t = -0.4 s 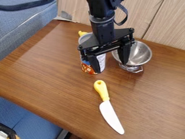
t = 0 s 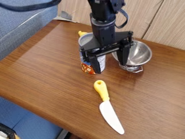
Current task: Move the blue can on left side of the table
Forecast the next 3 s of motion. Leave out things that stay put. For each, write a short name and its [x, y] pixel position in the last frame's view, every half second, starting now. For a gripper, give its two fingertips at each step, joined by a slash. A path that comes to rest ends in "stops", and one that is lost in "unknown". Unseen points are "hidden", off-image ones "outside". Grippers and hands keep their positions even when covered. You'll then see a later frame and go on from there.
blue can: [92, 54] [89, 50] [85, 46] [74, 41] [58, 36] [46, 33] [38, 32]
black robot gripper: [99, 73]/[123, 65] [94, 66]/[115, 57] [90, 59]/[107, 48] [79, 52]/[94, 41] [63, 45]/[77, 34] [52, 41]/[64, 31] [45, 39]/[56, 28]

